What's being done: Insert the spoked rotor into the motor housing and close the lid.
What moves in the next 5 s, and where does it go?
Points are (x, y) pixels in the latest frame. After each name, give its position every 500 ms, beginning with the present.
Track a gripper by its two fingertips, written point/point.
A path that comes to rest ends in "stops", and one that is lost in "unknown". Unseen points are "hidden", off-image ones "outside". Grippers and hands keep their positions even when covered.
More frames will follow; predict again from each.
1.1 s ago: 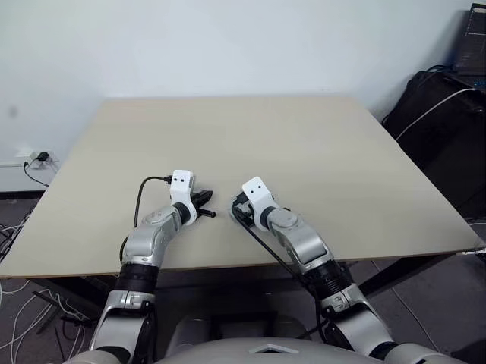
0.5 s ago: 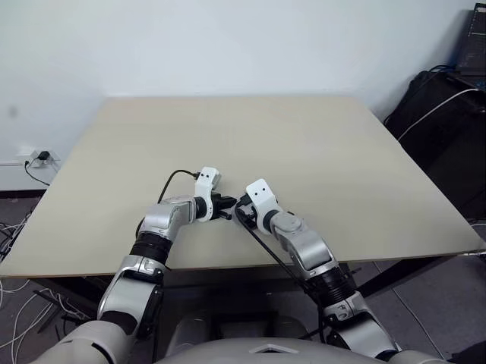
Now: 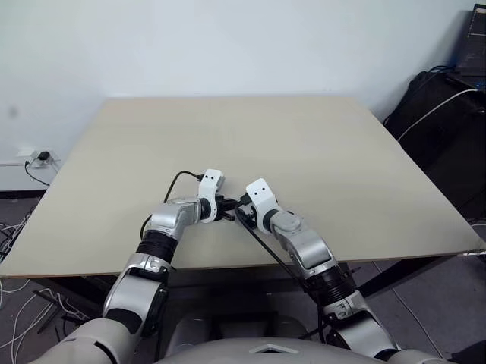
grey round motor housing: (249, 213) (250, 213) (250, 213) (250, 212) (248, 212) (245, 212) (246, 212) (251, 212) (245, 190) (237, 190) (227, 208)
grey round lid: (249, 209) (250, 209) (250, 208) (250, 208) (248, 208) (245, 207) (247, 206) (251, 207) (245, 186) (237, 185) (227, 203)
left gripper: (238, 202)/(235, 218) (240, 203)/(236, 219) (240, 203)/(235, 219) (239, 203)/(234, 220) (237, 203)/(232, 220) (233, 203)/(229, 220) (227, 196)/(227, 214) (197, 155)/(213, 181) (209, 220)/(206, 231) (222, 212)/(219, 223) (220, 209)/(216, 221)
right gripper: (239, 210)/(252, 200) (244, 214)/(256, 201) (252, 213)/(256, 199) (260, 212)/(255, 197) (257, 213)/(251, 199) (251, 216)/(245, 201) (251, 216)/(248, 206) (256, 217)/(254, 206) (251, 197)/(251, 186) (245, 196)/(242, 184) (235, 214)/(232, 202)

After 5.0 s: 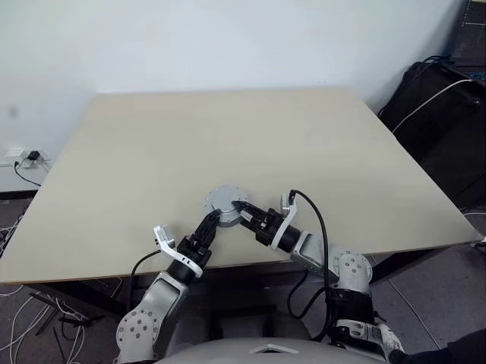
grey round motor housing: (227, 208) (223, 221) (223, 219) (212, 217) (197, 190) (204, 178) (205, 183) (203, 187) stops
grey round lid: (227, 203) (223, 216) (223, 215) (212, 214) (197, 187) (204, 174) (205, 179) (203, 182) stops
left gripper: (220, 209)/(216, 221) (219, 209)/(216, 221) (219, 209)/(216, 220) (208, 207)/(206, 218) (193, 181)/(193, 191) (200, 168)/(201, 178) (190, 183)/(198, 190) (168, 205)/(189, 206) (147, 221)/(180, 218) (151, 219)/(184, 217) (156, 217)/(188, 216)
right gripper: (235, 214)/(232, 202) (231, 226)/(228, 214) (231, 225)/(227, 213) (241, 228)/(236, 220) (250, 223)/(267, 209) (251, 225)/(275, 210) (257, 224)/(283, 210) (266, 217)/(294, 207) (278, 210)/(308, 205) (286, 212)/(316, 210) (293, 214)/(324, 214)

